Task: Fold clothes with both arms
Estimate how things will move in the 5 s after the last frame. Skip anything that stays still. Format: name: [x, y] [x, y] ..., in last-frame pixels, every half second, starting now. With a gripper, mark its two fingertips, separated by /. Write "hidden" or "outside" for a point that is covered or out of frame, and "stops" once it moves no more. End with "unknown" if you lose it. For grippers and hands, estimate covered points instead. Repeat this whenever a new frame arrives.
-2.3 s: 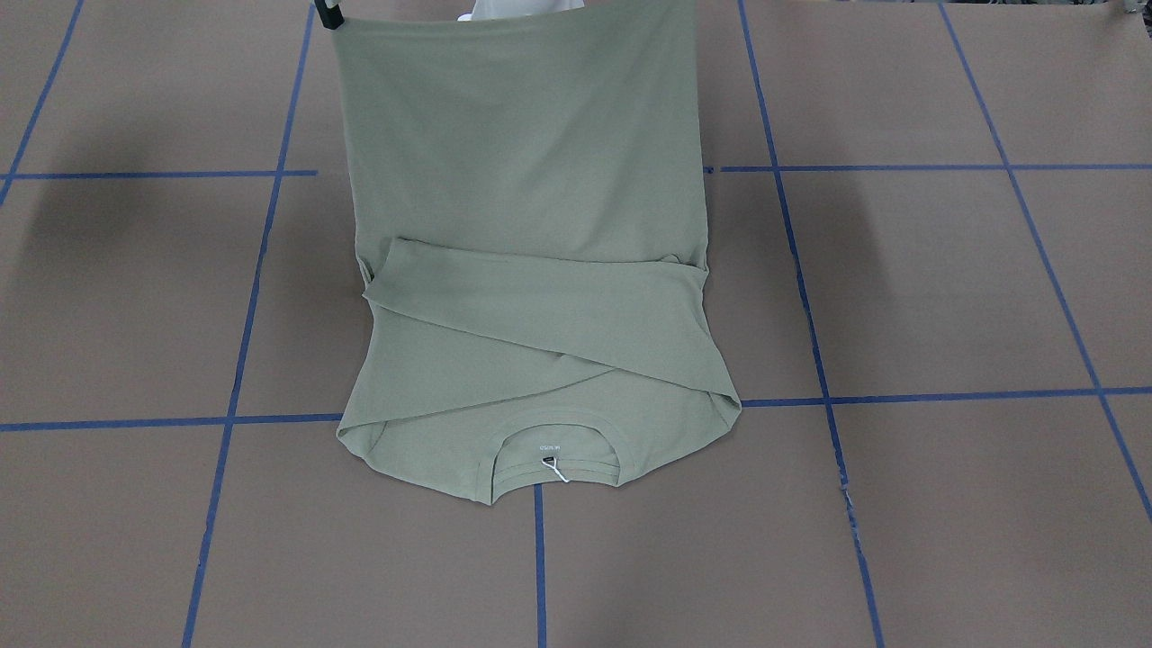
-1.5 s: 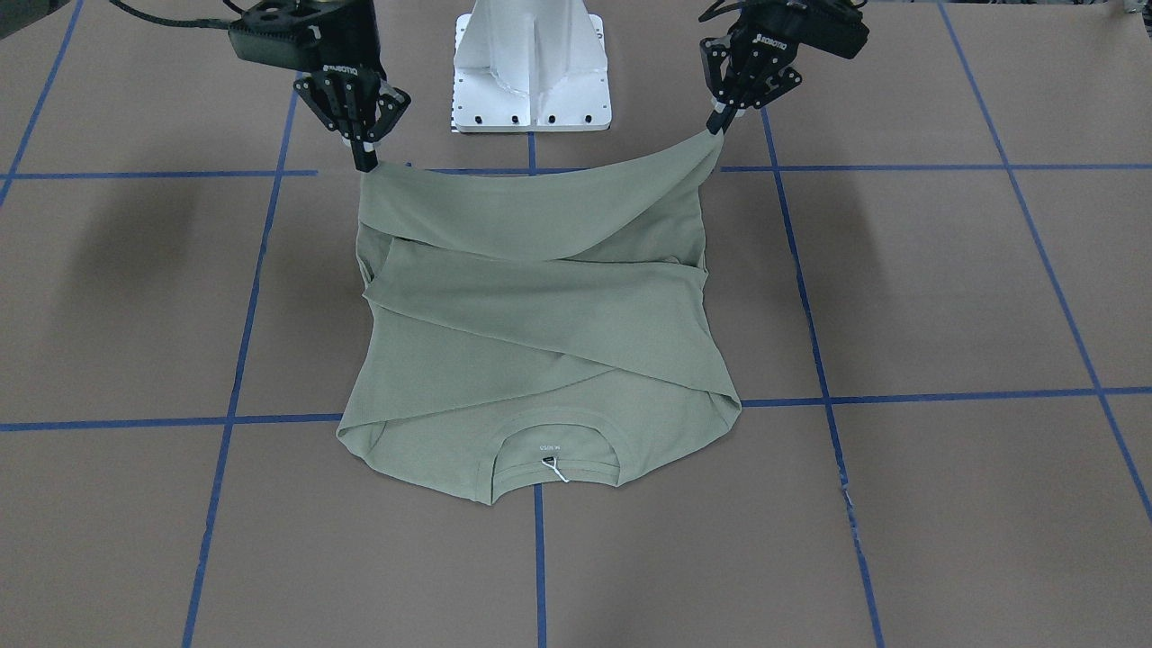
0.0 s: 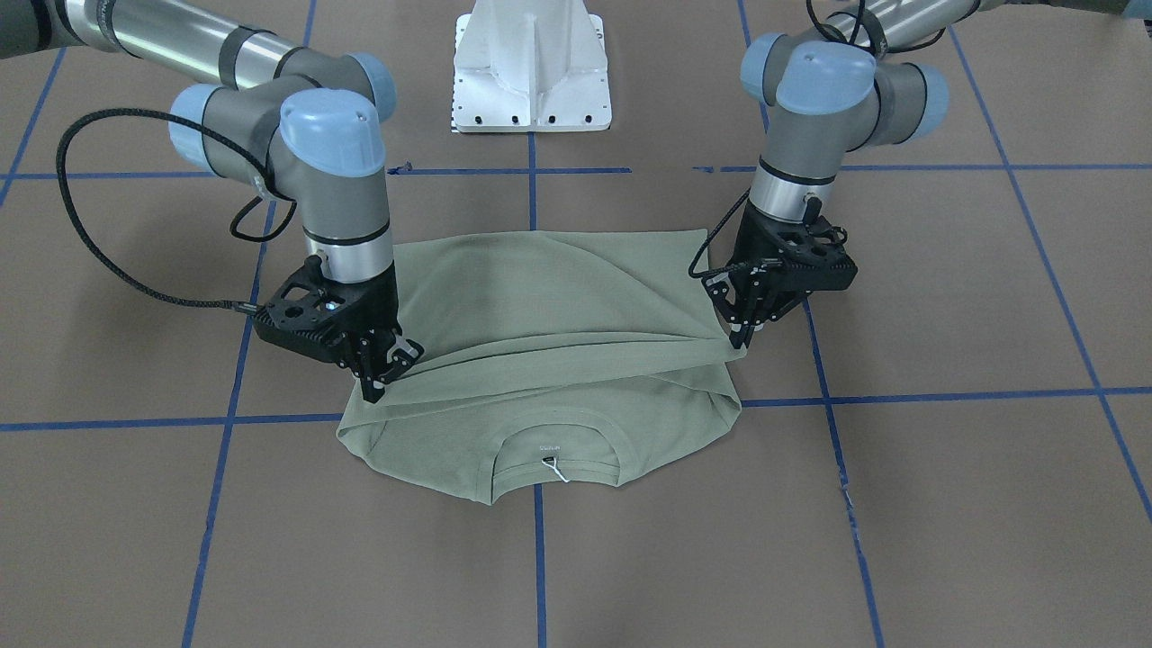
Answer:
sage green shirt: [544, 355] [544, 357] [545, 360] [545, 360] [545, 360] [545, 360] [545, 360] [545, 360] [557, 356] [572, 350] [589, 349]
robot's left gripper: [741, 356]/[739, 356] [751, 382]/[749, 382] [752, 395]/[751, 395] [765, 382]/[726, 379] [770, 313]/[711, 304] [729, 272]/[690, 267] [710, 254]/[676, 251] [712, 251]/[680, 249] [695, 246]/[687, 245] [712, 226]/[711, 226] [775, 257]/[774, 257]
robot's right gripper: [372, 420]/[371, 419] [351, 455]/[350, 454] [344, 463]/[343, 463] [369, 465]/[332, 456] [376, 421]/[306, 413] [378, 413]/[307, 406] stops

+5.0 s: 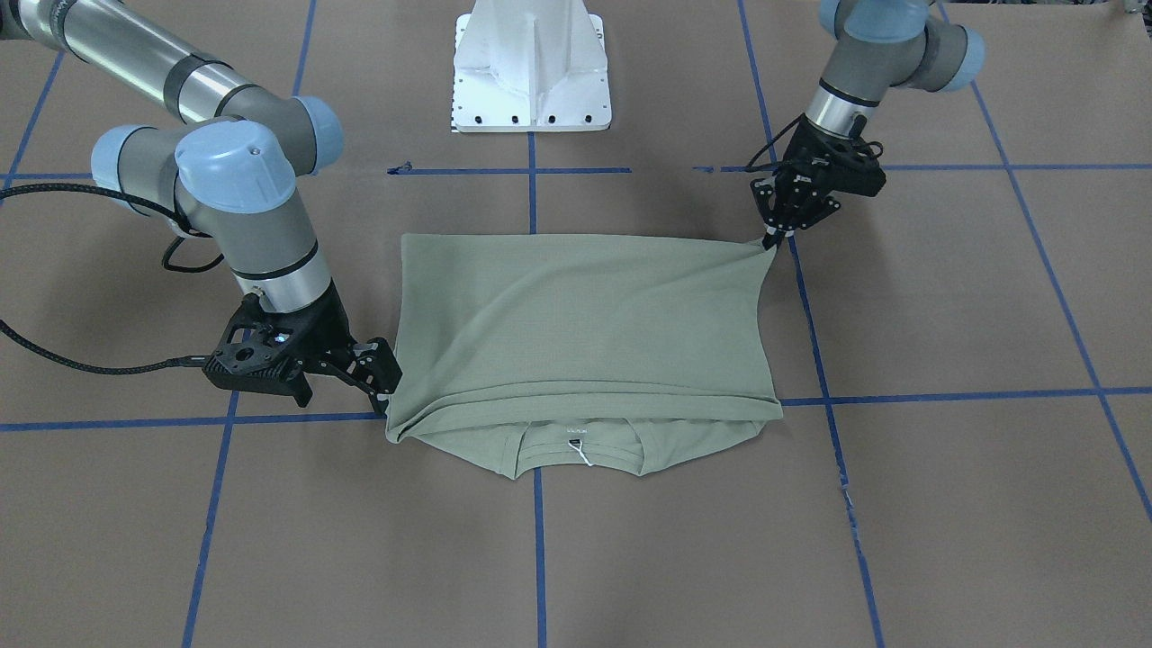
sage green shirt: [585, 346] [636, 395] [674, 428] [705, 451] [724, 464] [724, 464] [724, 464] [724, 464] [725, 464] [673, 434] [622, 405]
robot's left gripper: [766, 249]/[765, 249] [855, 414]/[854, 413] [928, 568]/[926, 568] [953, 552]/[904, 539] [960, 477]/[885, 453] [950, 465]/[878, 442] stops
robot's right gripper: [381, 411]/[310, 403] [393, 402]/[324, 394] [404, 392]/[336, 385] [448, 382]/[383, 372] [554, 430]/[498, 413] [597, 440]/[540, 424] [587, 439]/[539, 426] [580, 438]/[542, 428] [568, 436]/[555, 433] [561, 419]/[559, 419] [507, 341]/[505, 341]

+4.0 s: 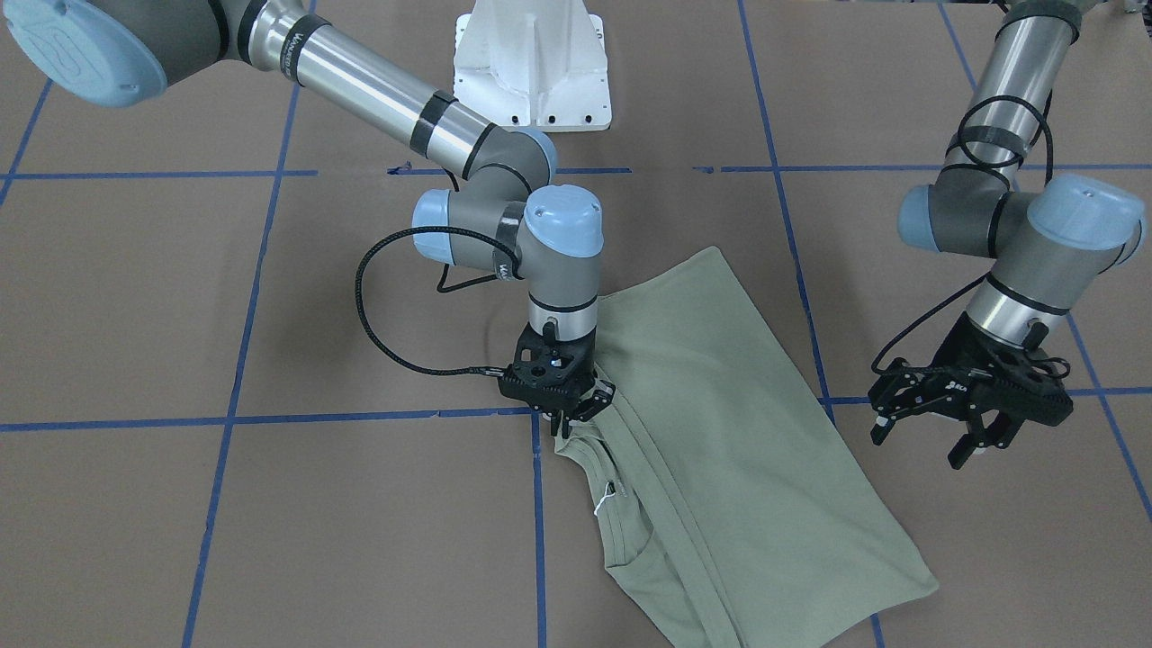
sage green shirt: [725, 464] [674, 435] [622, 405] [571, 375] [563, 370] [557, 366] stops
robot's right gripper: [568, 436]/[555, 432] [561, 420]/[559, 419] [508, 342]/[506, 342] [448, 268]/[447, 268] [436, 257]/[424, 256] [480, 240]/[422, 241] [498, 213]/[443, 220] [493, 215]/[450, 221] [485, 218]/[457, 222] [471, 220]/[467, 221] [451, 224]/[450, 224]

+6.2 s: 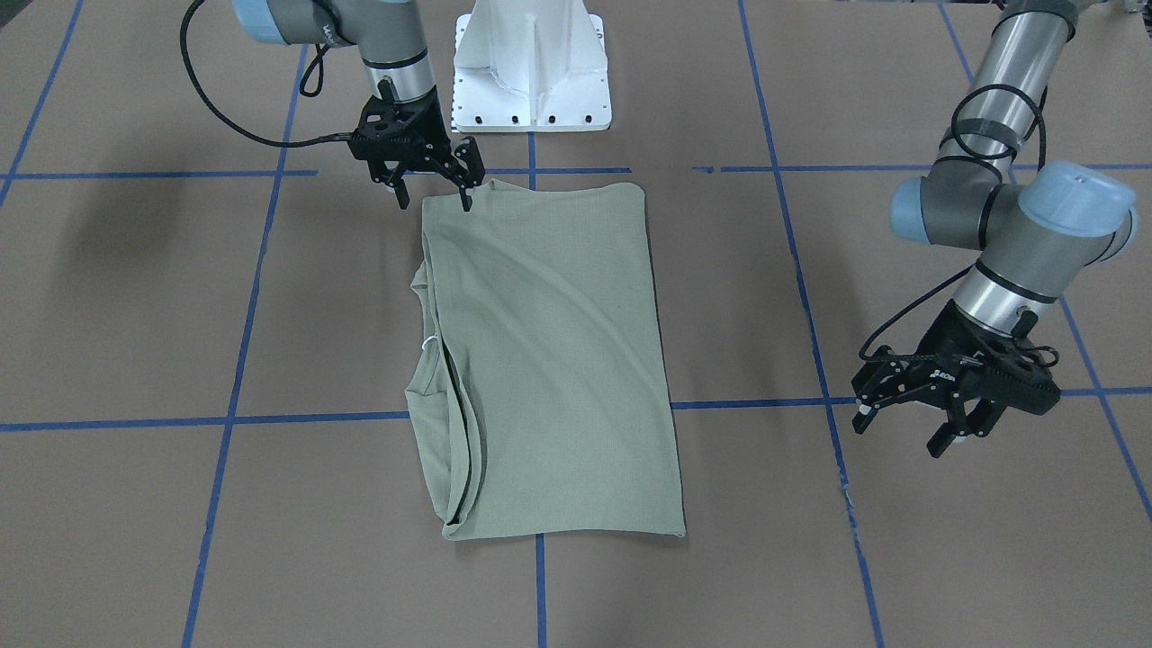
robot's left gripper: [928, 453]/[858, 431] [904, 441]/[837, 418] [900, 439]/[834, 416] [899, 439]/[833, 416] [895, 438]/[829, 414] [848, 402]/[787, 381] [750, 260]/[702, 238] [683, 207]/[642, 194] [661, 212]/[629, 209] [649, 212]/[618, 210] [644, 203]/[612, 200]
robot's right gripper: [465, 211]/[411, 209] [474, 301]/[411, 298] [483, 379]/[417, 372] [461, 399]/[395, 394] [403, 421]/[333, 418] [402, 383]/[334, 386] [409, 285]/[355, 290] [414, 230]/[371, 228] [420, 229]/[380, 223] stops

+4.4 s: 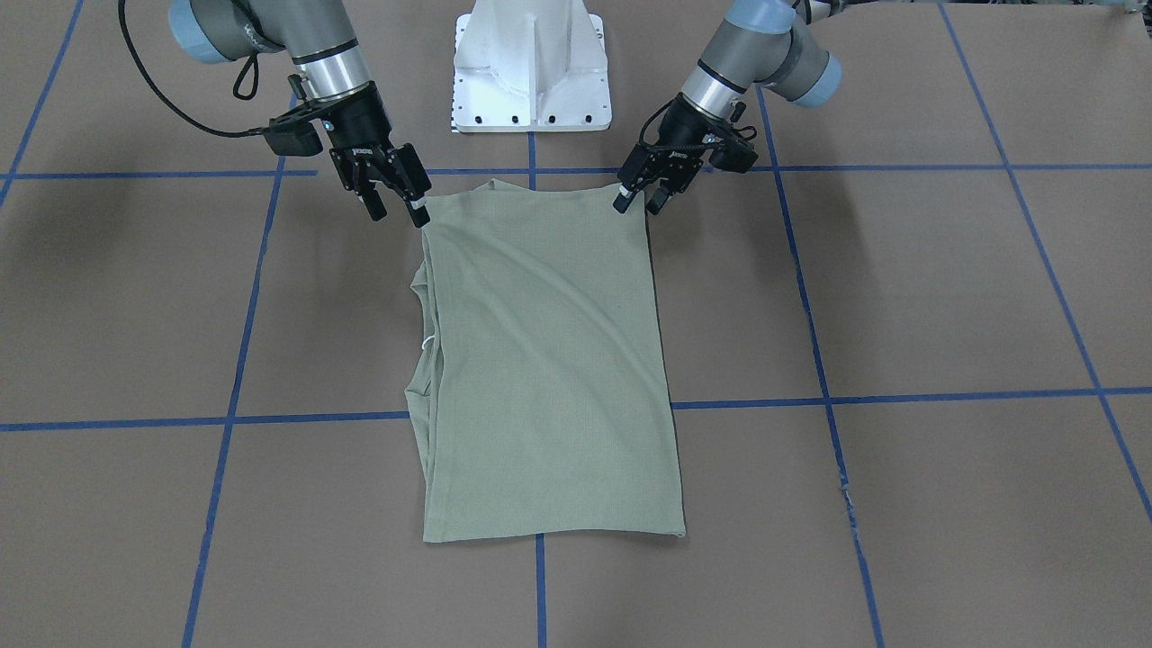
sage green shirt: [544, 364] [544, 364] [544, 364] [544, 364] [544, 364] [544, 364] [544, 364] [544, 363] [545, 363] [545, 362] [547, 323]
robot's left gripper: [649, 213]/[618, 211] [645, 205]/[613, 202] [640, 200]/[610, 196] [625, 202]/[615, 201] [618, 200]/[617, 199] [616, 196]/[615, 196] [615, 195]/[614, 195] stops
robot's right gripper: [423, 227]/[383, 221] [425, 224]/[386, 219] [427, 222]/[387, 217] [431, 219]/[391, 215] [473, 198]/[433, 189] [488, 195]/[447, 181] [487, 204]/[449, 190] [490, 213]/[454, 200] [489, 216]/[455, 203] [486, 214]/[475, 209] [487, 207]/[484, 206]

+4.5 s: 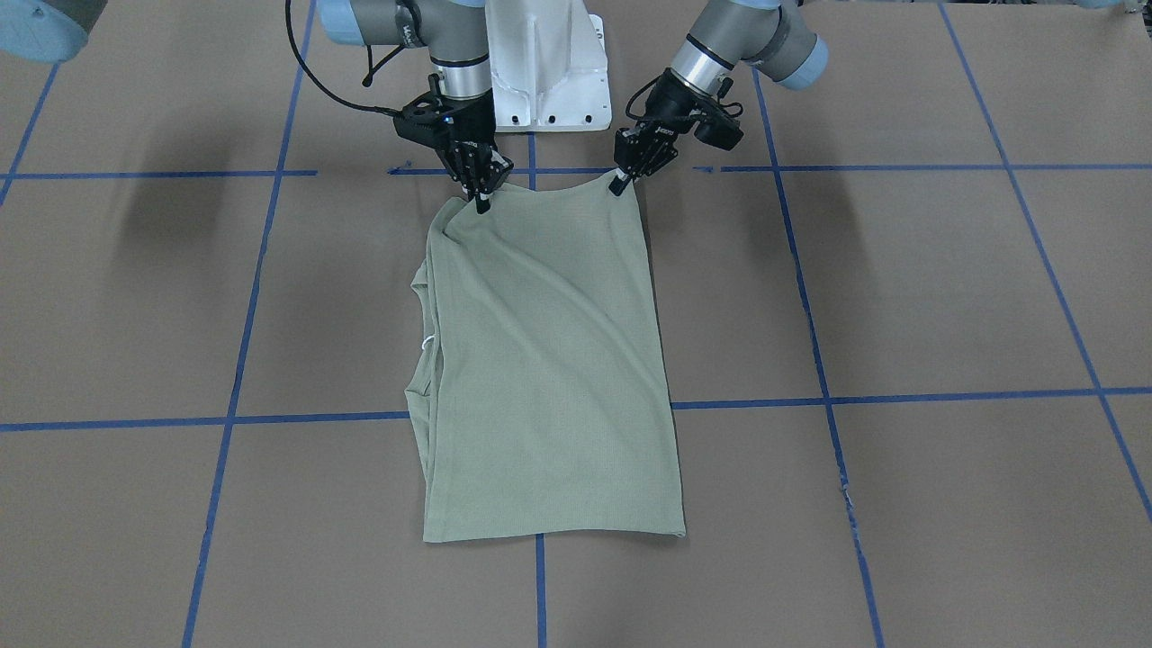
sage green shirt: [545, 362] [547, 318] [549, 275] [551, 232] [556, 265] [561, 300] [564, 322] stops
robot's left gripper: [616, 195]/[614, 194] [613, 184]/[612, 183] [607, 87]/[605, 86] [615, 66]/[613, 66] [626, 172]/[623, 171] [652, 269]/[649, 269] [673, 335]/[670, 335] [676, 350]/[674, 351] [706, 350]/[662, 347] [733, 349]/[668, 340] [733, 348]/[668, 339]
robot's right gripper: [485, 213]/[477, 210] [487, 205]/[485, 204] [478, 126]/[475, 125] [473, 105]/[470, 104] [488, 214]/[485, 213] [502, 322]/[498, 320] [512, 356]/[509, 354] [508, 363]/[504, 361] [533, 367]/[489, 351] [563, 329]/[505, 314] [555, 335]/[496, 323]

